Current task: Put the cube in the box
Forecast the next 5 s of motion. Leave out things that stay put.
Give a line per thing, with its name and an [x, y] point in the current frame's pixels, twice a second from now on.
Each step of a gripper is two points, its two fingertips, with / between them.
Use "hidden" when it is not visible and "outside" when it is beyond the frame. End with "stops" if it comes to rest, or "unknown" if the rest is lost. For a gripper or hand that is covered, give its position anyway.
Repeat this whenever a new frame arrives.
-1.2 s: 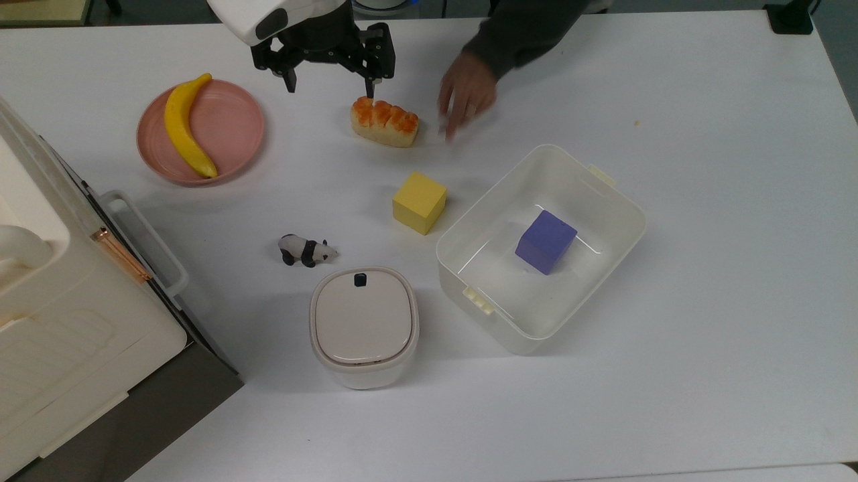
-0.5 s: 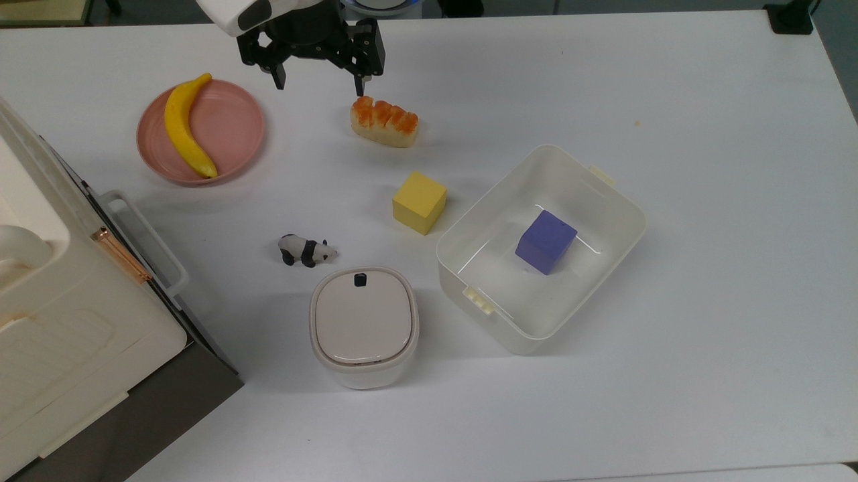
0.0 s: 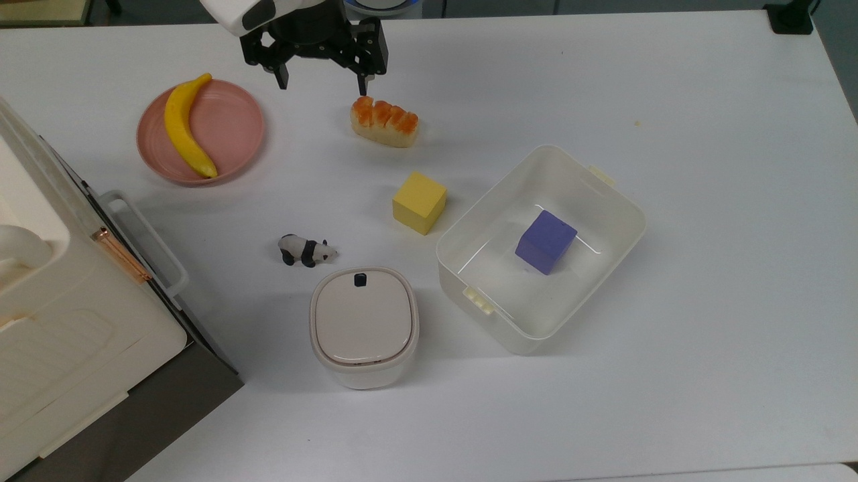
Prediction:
yellow cube: [420, 202] [420, 202] [420, 202] [421, 202] [425, 202] [435, 198] [442, 194] [441, 193] [441, 193] [442, 193] [449, 179]
gripper: [289, 84]/[361, 90] [329, 120]/[398, 116] [359, 184]/[411, 155] [379, 211]/[416, 175] [392, 210]/[423, 177] [410, 199]/[416, 193] [397, 200]/[416, 185] [393, 191]/[435, 157] [423, 192]/[462, 159] [422, 200]/[457, 171] [424, 170]/[453, 150]

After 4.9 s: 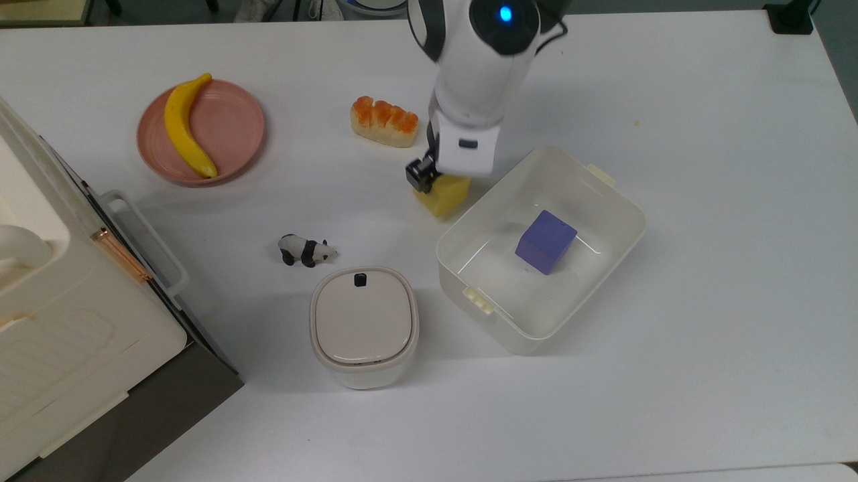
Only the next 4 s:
yellow cube: [441, 187] [471, 156] [522, 223] [529, 295] [538, 284] stops
gripper: [424, 187]/[449, 168] [445, 150]/[478, 130] [510, 214]/[548, 193] [466, 187]/[529, 165] [374, 113]/[443, 108] [341, 116]/[411, 116] [323, 110]/[396, 114] [324, 109]/[397, 112] [331, 108]/[403, 110]

